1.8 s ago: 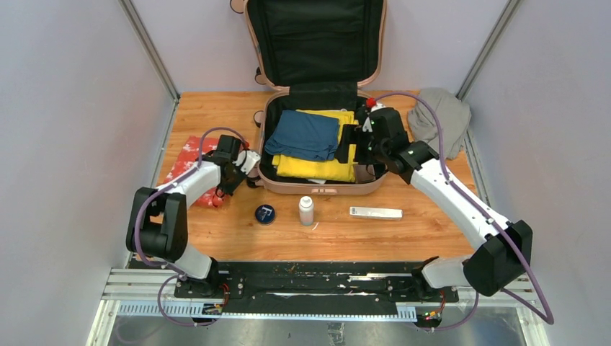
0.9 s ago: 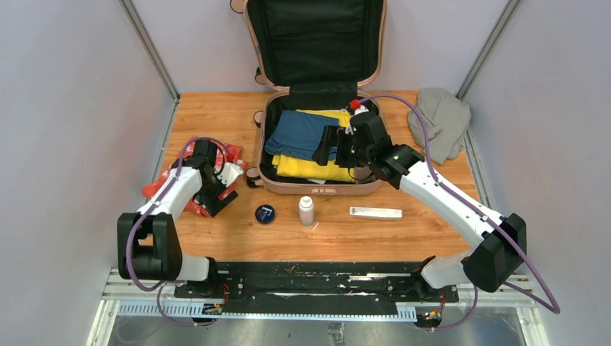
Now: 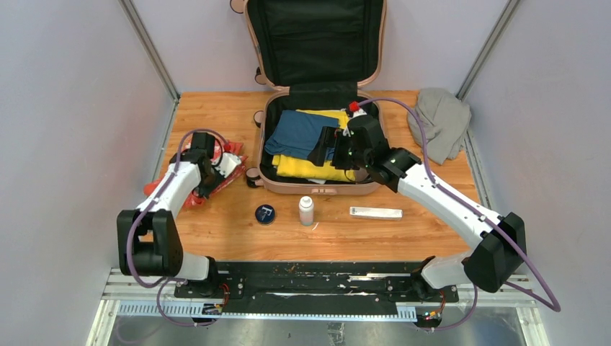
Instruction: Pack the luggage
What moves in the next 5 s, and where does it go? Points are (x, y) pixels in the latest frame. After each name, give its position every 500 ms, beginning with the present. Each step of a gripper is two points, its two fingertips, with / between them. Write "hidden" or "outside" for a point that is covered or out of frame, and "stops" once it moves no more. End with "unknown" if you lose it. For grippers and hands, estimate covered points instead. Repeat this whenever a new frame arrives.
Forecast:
red and white patterned garment: (199, 174) (218, 168) (209, 173) (219, 172) (229, 170) (242, 172) (250, 183) (254, 180) stops
robot's left gripper: (204, 194)/(205, 195) (212, 178)/(213, 178) (190, 180)/(191, 181) (196, 170)/(197, 170) (207, 166)/(208, 166) (236, 173)/(237, 173) (269, 177)/(270, 177) (267, 178)/(280, 185) (257, 171)/(271, 183) (229, 179)/(246, 185) (224, 191)/(242, 197)
robot's right gripper: (309, 156)/(334, 159) (280, 163)/(302, 172) (260, 163)/(282, 174) (244, 164)/(266, 176) (238, 161)/(258, 174) (261, 151)/(268, 156) (273, 147)/(287, 163) (275, 149)/(288, 165) (280, 152)/(294, 166) (268, 156)/(281, 165) (266, 163)/(285, 166)

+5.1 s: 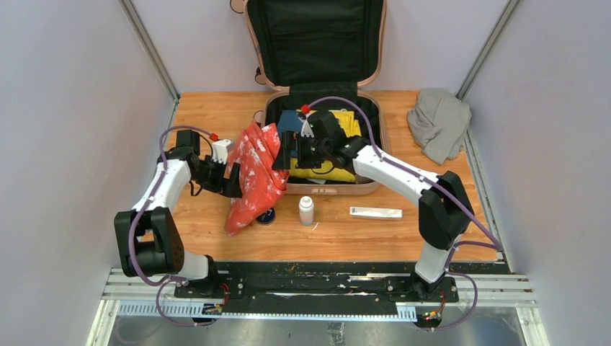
red and white patterned garment: (256, 177) (256, 177) (256, 177) (256, 177) (256, 177) (253, 176) (277, 141) (301, 134) (299, 137) stops
robot's left gripper: (223, 189)/(242, 195) (221, 184)/(241, 190) (225, 184)/(244, 190) (227, 183)/(246, 190) (227, 184)/(246, 191) (218, 185)/(238, 191) (206, 178)/(228, 184) (206, 177)/(228, 183) (206, 177)/(228, 184) (207, 177)/(229, 184) (203, 165)/(227, 172)
robot's right gripper: (273, 166)/(295, 166) (265, 172)/(284, 176) (273, 180)/(294, 181) (259, 171)/(274, 181) (253, 182)/(271, 185) (262, 179)/(264, 179) (299, 130)/(301, 131) (322, 144)/(324, 144) (318, 149)/(320, 150) (308, 157)/(322, 162) (329, 100)/(335, 102)

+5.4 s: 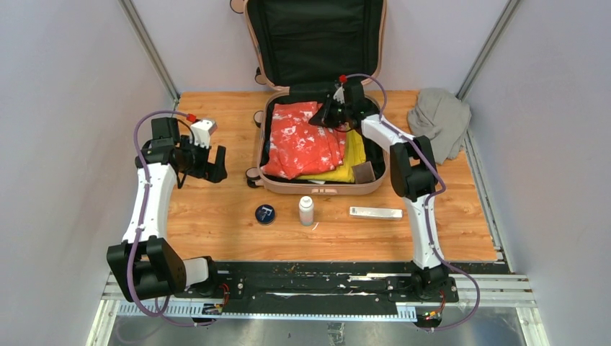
white bottle with pink and blue base: (305, 210) (305, 210) (305, 210) (305, 210) (305, 210) (305, 210) (312, 200) (351, 144) (365, 149) (363, 138) (366, 137)
robot's left gripper: (203, 167)/(226, 175) (200, 172)/(224, 181) (181, 172)/(210, 179) (172, 168)/(203, 172) (172, 167)/(204, 172) (177, 175)/(208, 180) (176, 175)/(207, 181) (179, 175)/(210, 181) (183, 176)/(211, 183) (188, 177)/(215, 184) (188, 176)/(216, 184)
robot's right gripper: (310, 122)/(312, 123) (315, 119)/(325, 122) (317, 144)/(324, 146) (320, 137)/(339, 130) (310, 212)/(329, 194) (302, 218)/(318, 201) (301, 208)/(310, 199) (352, 132)/(365, 128) (359, 135)/(371, 132) (355, 129)/(366, 127) (366, 116)/(386, 115)

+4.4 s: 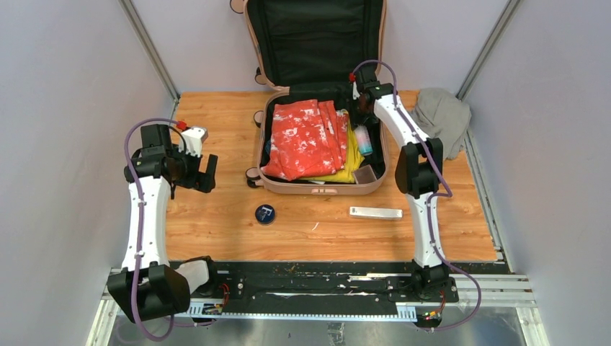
long white box: (375, 213) (375, 213) (375, 213) (375, 213) (375, 213) (375, 212) (378, 213) (386, 217) (387, 142) (369, 119) (359, 125)
robot's right gripper: (355, 129)/(366, 127) (363, 120)/(382, 119) (373, 149)/(400, 153) (376, 202)/(398, 218) (375, 210)/(392, 230) (373, 204)/(385, 221) (378, 205)/(388, 217) (393, 209)/(394, 210) (401, 130)/(403, 130) (367, 113)/(368, 113) (357, 119)/(358, 118)

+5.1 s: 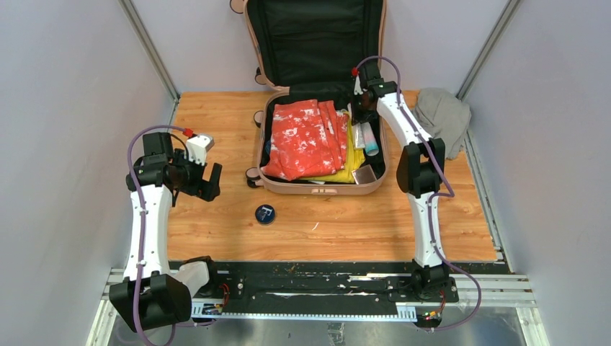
robot's right gripper: (353, 123)/(358, 123) (353, 114)/(359, 114) (356, 123)/(356, 123) (348, 124)/(360, 124) (279, 208)/(303, 189) (265, 222)/(288, 204) (258, 231)/(277, 212) (258, 229)/(276, 211) (256, 223)/(268, 211) (281, 184)/(297, 172) (357, 168)/(375, 165)

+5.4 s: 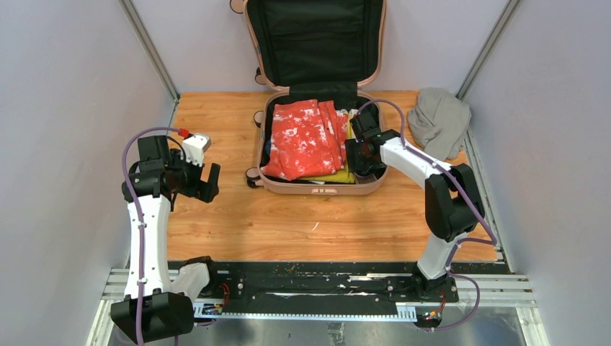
red and white patterned garment: (305, 140) (305, 140) (305, 140) (295, 141) (278, 144) (275, 144) (275, 144) (275, 144) hidden hidden hidden
white bottle with pink and blue base: hidden (368, 136) (368, 136) (359, 141) (342, 152) (339, 154) (339, 154) (339, 154) hidden hidden hidden
long white box: (356, 128) (356, 128) (356, 128) (348, 133) (332, 142) (329, 143) (329, 143) (329, 143) hidden hidden hidden
round dark blue tin: hidden (365, 173) (365, 173) (352, 179) (326, 189) (322, 191) (322, 191) (322, 191) hidden hidden hidden
pink hard-shell suitcase: (317, 98) (317, 98) (317, 98) (311, 100) (298, 103) (296, 103) (296, 103) (296, 103) (292, 115) (287, 127) (283, 140)
folded yellow garment: (322, 146) (322, 146) (322, 146) (313, 149) (296, 155) (293, 156) (293, 156) (293, 156) hidden hidden hidden
robot's left gripper: (192, 180)/(218, 190) (195, 180)/(221, 190) (199, 180)/(223, 190) (200, 181)/(224, 190) (200, 182)/(224, 191) (199, 182)/(223, 192) (199, 190)/(221, 199) (200, 190)/(222, 196) (199, 187)/(222, 189) (198, 187)/(222, 188) (179, 199)/(206, 203)
robot's right gripper: (354, 170)/(373, 167) (355, 138)/(383, 138) (376, 155)/(399, 161) (364, 151)/(380, 157) (326, 167)/(346, 172) (352, 85)/(376, 89) (354, 72)/(375, 73) (353, 54)/(369, 52) (358, 73)/(363, 72) (355, 115)/(358, 114) (367, 134)/(379, 133)

